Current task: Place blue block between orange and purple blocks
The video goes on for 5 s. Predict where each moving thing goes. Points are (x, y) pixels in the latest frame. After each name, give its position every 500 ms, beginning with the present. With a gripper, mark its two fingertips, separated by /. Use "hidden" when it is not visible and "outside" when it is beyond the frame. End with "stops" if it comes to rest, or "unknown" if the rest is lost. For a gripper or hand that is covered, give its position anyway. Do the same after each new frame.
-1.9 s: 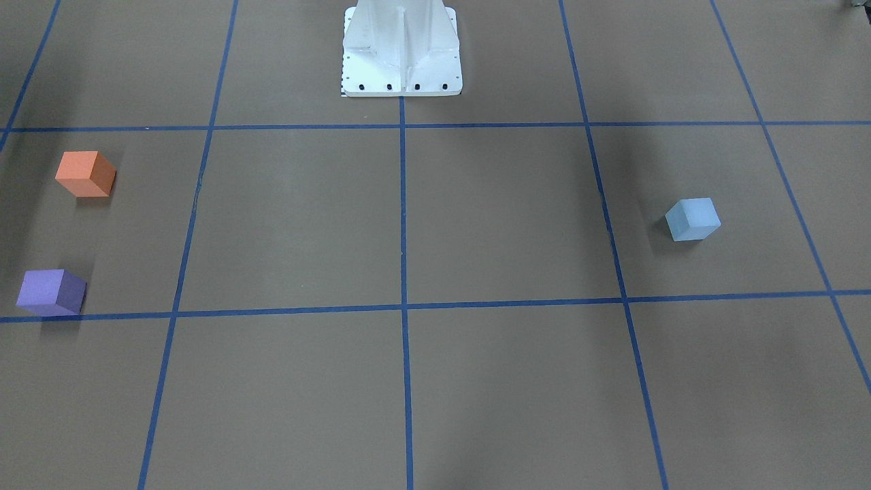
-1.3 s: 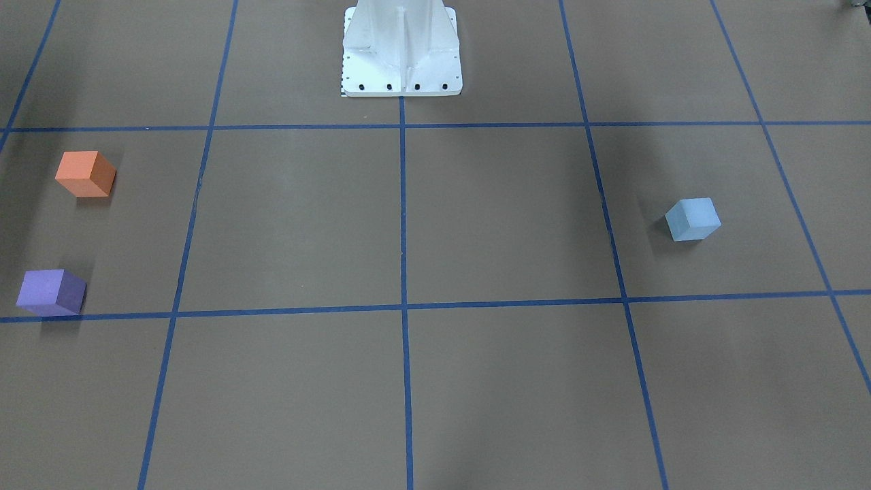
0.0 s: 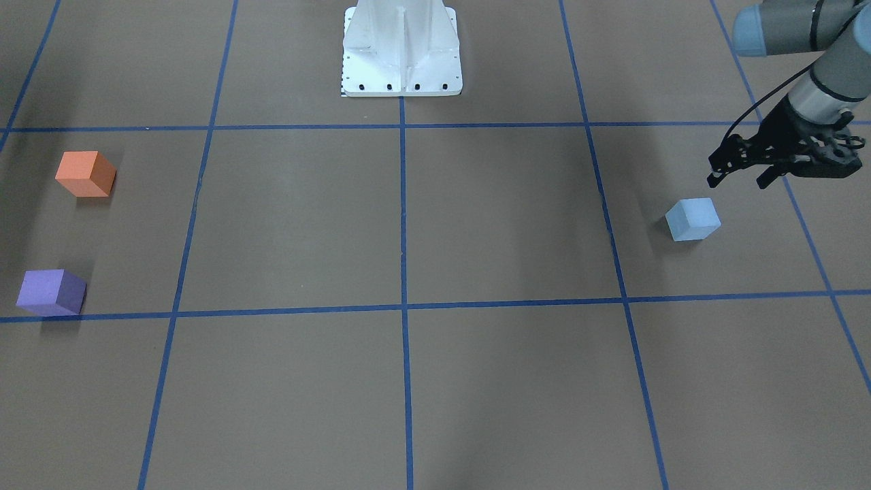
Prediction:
light blue block: (693, 219) (693, 219) (693, 219) (691, 219) (689, 218) (650, 222) (579, 228) (487, 235) (410, 241) (404, 240) (399, 240)
robot's left gripper: (758, 187)/(712, 185) (727, 196)/(682, 199) (723, 212)/(679, 215) (719, 217)/(675, 220) (701, 217)/(673, 219) (677, 215)/(648, 216) (549, 215)/(519, 217) (436, 227)/(405, 229) (424, 236)/(394, 237) (416, 236)/(386, 236) (431, 235)/(382, 236)
robot's right gripper: outside outside outside outside outside outside outside outside outside (35, 166)/outside (240, 156)/(174, 155)

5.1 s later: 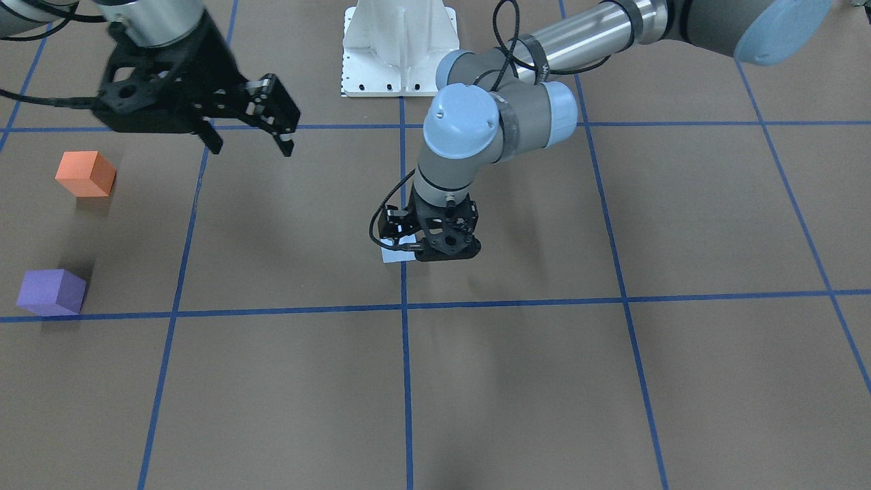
light blue block: (397, 240) (397, 240) (397, 240) (397, 240) (397, 240) (397, 238) (394, 225) (332, 208) (190, 213) (102, 222) (45, 233)
robot's left gripper: (445, 239)/(395, 241) (572, 258)/(523, 259) (730, 252)/(678, 248) (772, 251)/(719, 246) (776, 252)/(723, 247) (776, 252)/(723, 248) (779, 250)/(727, 246) (799, 247)/(747, 243) (865, 238)/(808, 228) outside/(839, 207) outside/(842, 206)
robot's right gripper: (285, 152)/(219, 150) (395, 161)/(333, 158) (425, 209)/(370, 209) (415, 220)/(365, 225) (418, 229)/(370, 236) (419, 237)/(373, 242) (412, 239)/(381, 242) (353, 200)/(318, 202) (205, 207)/(165, 211) (101, 219)/(63, 225) (65, 231)/(29, 235)

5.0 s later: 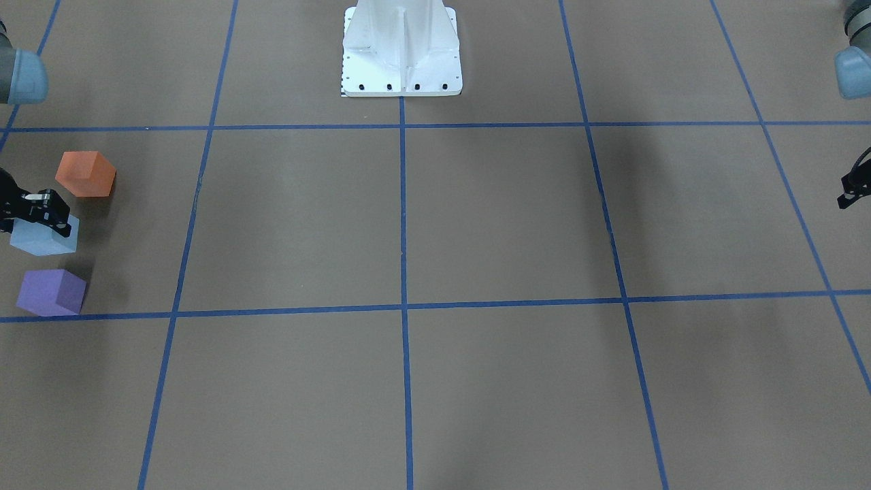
light blue block: (45, 233) (63, 228) (67, 227) stops
robot's left gripper: outside/(842, 206) outside/(842, 207) outside/(842, 209) outside/(843, 210) outside/(843, 211) outside/(843, 210) outside/(859, 203) outside outside stops
robot's right gripper: (65, 231)/(29, 235) (80, 230)/(45, 230) (85, 230)/(50, 230) (92, 229)/(40, 228) (73, 221)/(18, 220) outside outside outside outside outside outside

